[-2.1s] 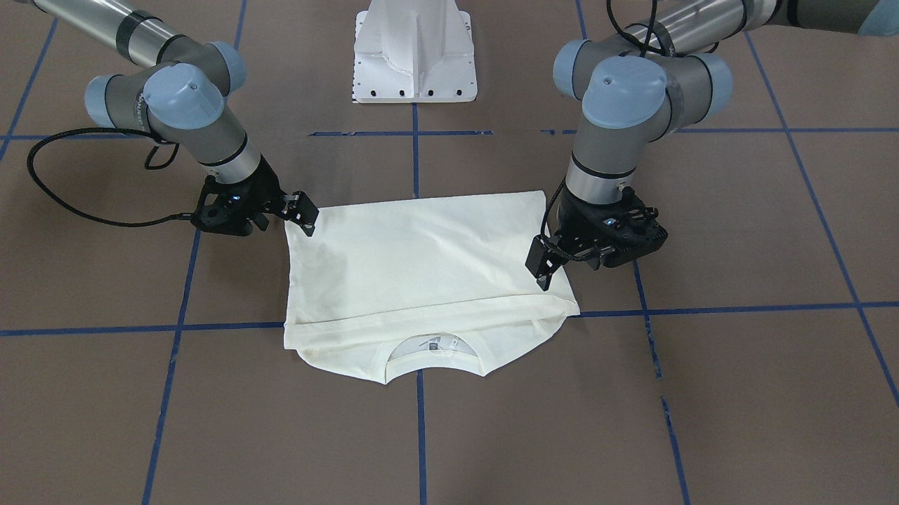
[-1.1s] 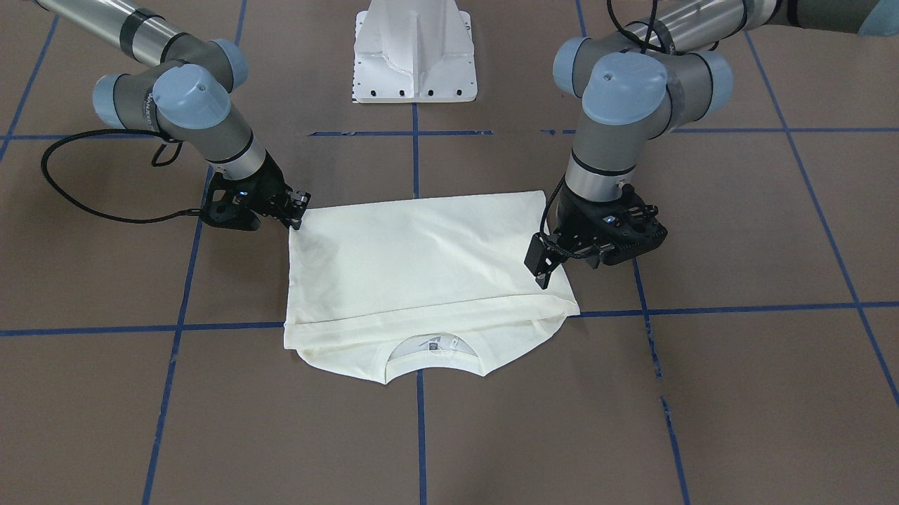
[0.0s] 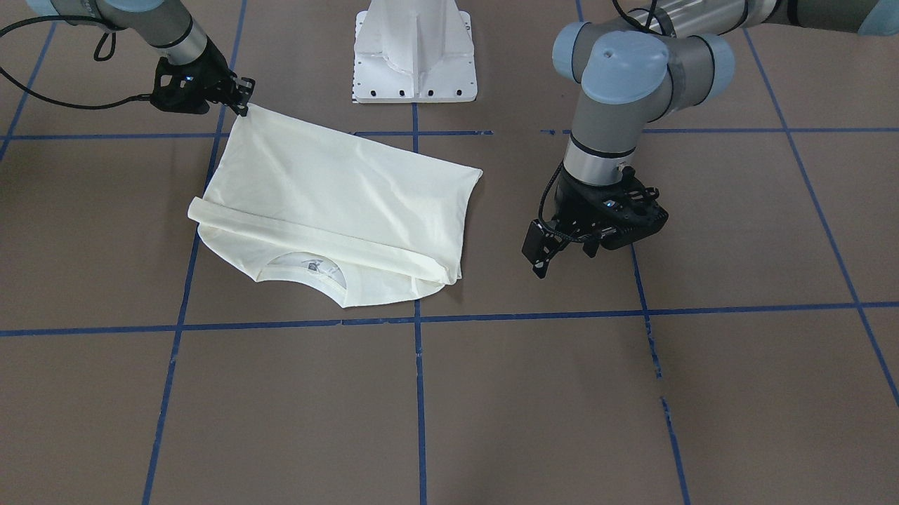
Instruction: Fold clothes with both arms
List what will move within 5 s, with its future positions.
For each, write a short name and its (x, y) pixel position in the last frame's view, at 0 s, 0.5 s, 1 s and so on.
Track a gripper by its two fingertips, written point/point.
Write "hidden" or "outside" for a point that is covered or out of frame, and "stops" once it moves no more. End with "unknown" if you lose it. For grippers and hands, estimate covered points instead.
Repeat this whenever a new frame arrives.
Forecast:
white T-shirt: (333, 210) (330, 202) (329, 199) (329, 199) (329, 199) (329, 199) (329, 199) (336, 203) (359, 214) (381, 227) (394, 252)
robot's left gripper: (586, 257)/(540, 276) (578, 248)/(531, 265) (526, 204)/(485, 219) (479, 153)/(444, 169) (478, 156)/(445, 171) (482, 165)/(452, 180) (479, 169)/(455, 180) (469, 176)/(466, 177) (477, 191)/(476, 191) (517, 253)/(516, 254) (513, 342)/(512, 342)
robot's right gripper: (245, 116)/(245, 116) (259, 85)/(252, 85) (289, 101)/(255, 101) (288, 119)/(248, 119) (286, 123)/(246, 123) (287, 123)/(246, 123) (287, 124)/(246, 123) (286, 124)/(246, 123) (284, 125)/(244, 124) (281, 127)/(241, 126) (278, 129)/(238, 128)

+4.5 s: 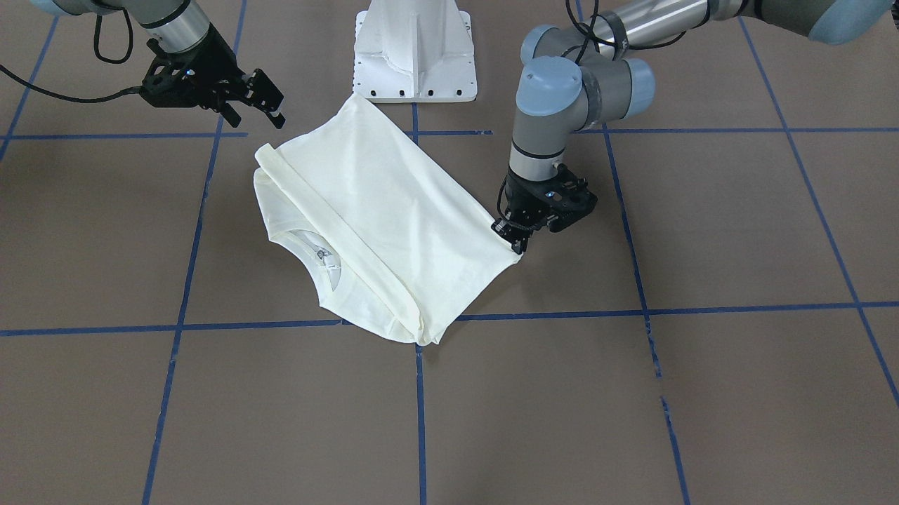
white T-shirt: (379, 224) (393, 250) (406, 274) stops
robot's left gripper: (514, 245)/(513, 246) (515, 334)/(514, 334) (493, 378)/(492, 379) (503, 381)/(486, 390) (537, 354)/(489, 372) (569, 282)/(516, 293) (573, 256)/(520, 265) (571, 248)/(519, 256) stops
robot's right gripper: (282, 127)/(241, 126) (279, 129)/(238, 128) (277, 133)/(237, 131) (282, 137)/(242, 135) (304, 160)/(262, 156) (351, 176)/(304, 173) (378, 171)/(331, 170) (378, 164)/(333, 164) (373, 166)/(328, 167) stops

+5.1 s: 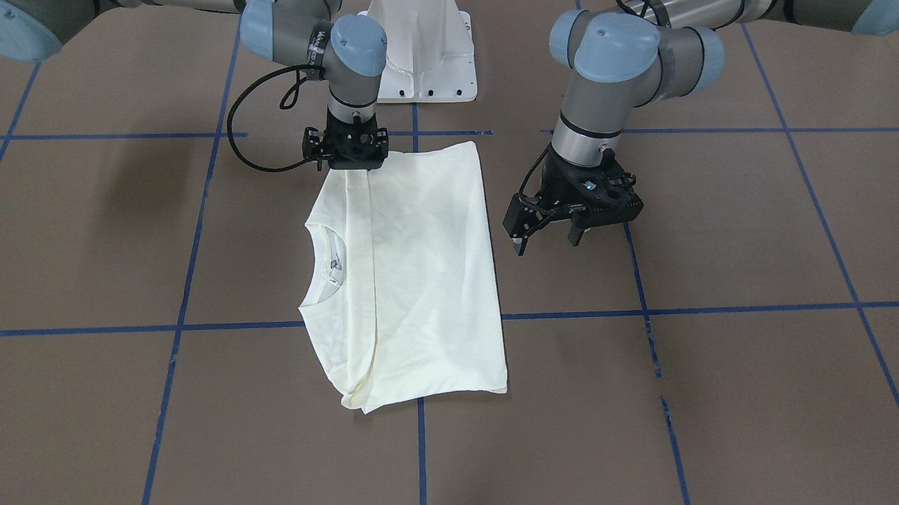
robot's left gripper: (569, 245)/(518, 253) (565, 244)/(515, 251) (559, 242)/(509, 249) (553, 240)/(503, 246) (548, 234)/(499, 241) (503, 189)/(463, 200) (482, 152)/(450, 168) (483, 146)/(453, 162) (476, 149)/(457, 159) (468, 150)/(462, 153) (468, 149)/(467, 150)
robot's right gripper: (365, 168)/(321, 169) (357, 172)/(312, 172) (341, 178)/(295, 176) (317, 178)/(269, 176) (338, 171)/(289, 174) (360, 157)/(310, 164) (361, 149)/(310, 157) (361, 148)/(310, 156) (361, 148)/(309, 156) (359, 149)/(308, 156) (363, 146)/(313, 148)

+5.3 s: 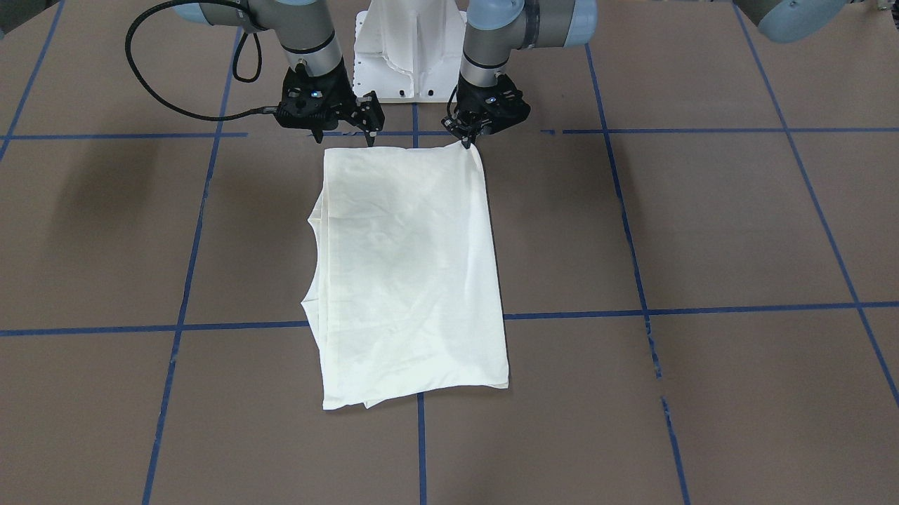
white T-shirt: (406, 272) (406, 272) (406, 272) (406, 271) (406, 270) (405, 269) (405, 268) (409, 253) (415, 231) (421, 213) (426, 230)
robot's left gripper: (467, 146)/(465, 147) (464, 144)/(463, 145) (462, 142)/(460, 143) (462, 142)/(460, 142) (461, 141)/(460, 142) (461, 141)/(460, 142) (461, 140)/(460, 140) (454, 113)/(452, 113) (450, 67)/(448, 67) (453, 78)/(452, 78) (480, 123)/(478, 124)
robot's right gripper: (370, 144)/(323, 141) (368, 159)/(324, 155) (360, 172)/(318, 165) (359, 174)/(316, 168) (352, 176)/(326, 171) (346, 174)/(337, 173) (346, 171)/(344, 171) (351, 152)/(348, 152) (350, 123)/(347, 123) (360, 138)/(358, 138) (362, 188)/(359, 188)

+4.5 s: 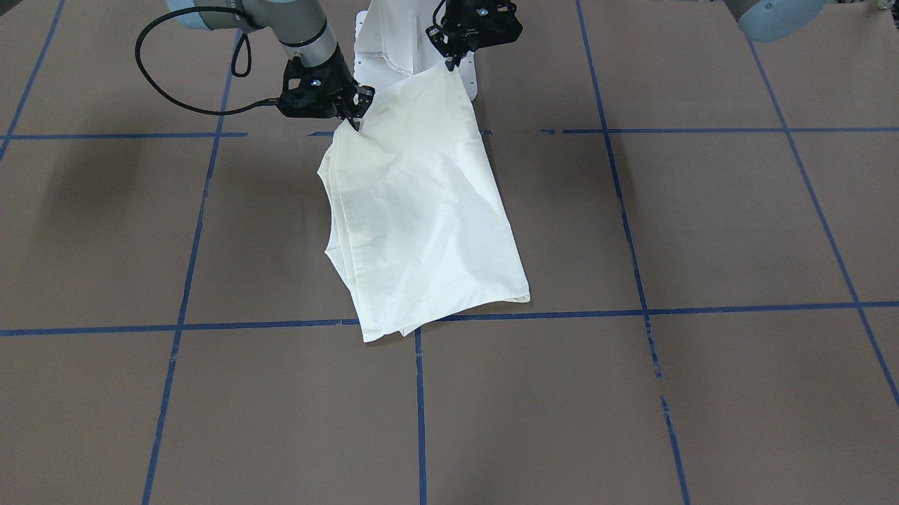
white T-shirt: (420, 212) (425, 229) (430, 245) (434, 258) (435, 263) (432, 264) stops
robot's left gripper: (452, 74)/(450, 74) (477, 119)/(475, 119) (492, 183)/(490, 184) (501, 224)/(499, 225) (504, 250)/(502, 250) (531, 291)/(517, 297) (575, 302)/(527, 316) (587, 293)/(537, 306) (593, 287)/(543, 299) stops
robot's right gripper: (359, 135)/(356, 135) (362, 183)/(359, 183) (380, 224)/(377, 224) (378, 255)/(375, 255) (376, 274)/(373, 273) (379, 290)/(350, 283) (390, 274)/(342, 266) (418, 228)/(370, 221) (425, 235)/(377, 230) (414, 255)/(365, 252) (402, 299)/(351, 298)

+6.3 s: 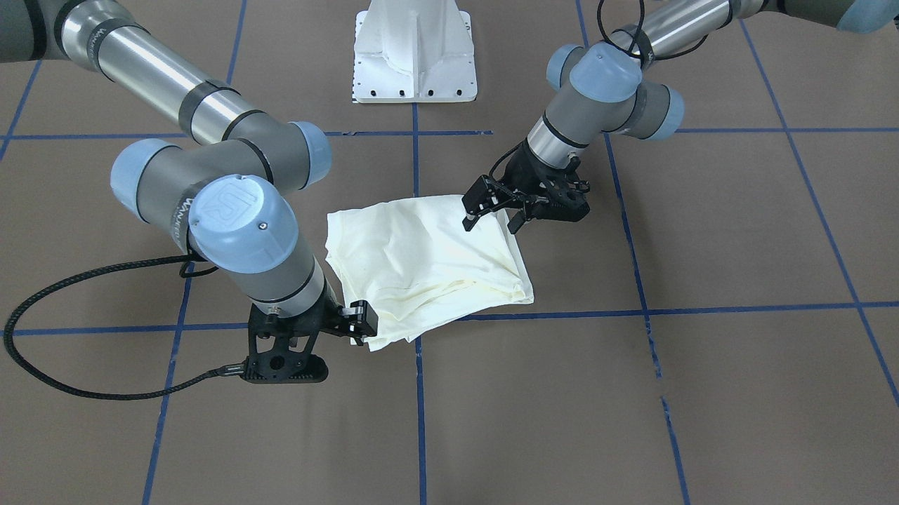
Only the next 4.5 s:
white T-shirt: (427, 265) (427, 265) (427, 265) (426, 259) (426, 252) (427, 245) stops
robot's left gripper: (506, 235)/(465, 231) (503, 241)/(463, 236) (491, 230)/(451, 224) (473, 205)/(434, 196) (467, 179)/(429, 169) (461, 154)/(424, 141) (492, 141)/(454, 125) (583, 185)/(538, 170) (750, 233)/(691, 218) outside/(881, 233)
robot's right gripper: (352, 338)/(291, 340) (336, 338)/(275, 339) (332, 339)/(271, 340) (325, 343)/(263, 344) (316, 348)/(254, 349) (315, 350)/(252, 350) (302, 340)/(240, 341) (222, 312)/(159, 315) (69, 284)/(0, 294) outside

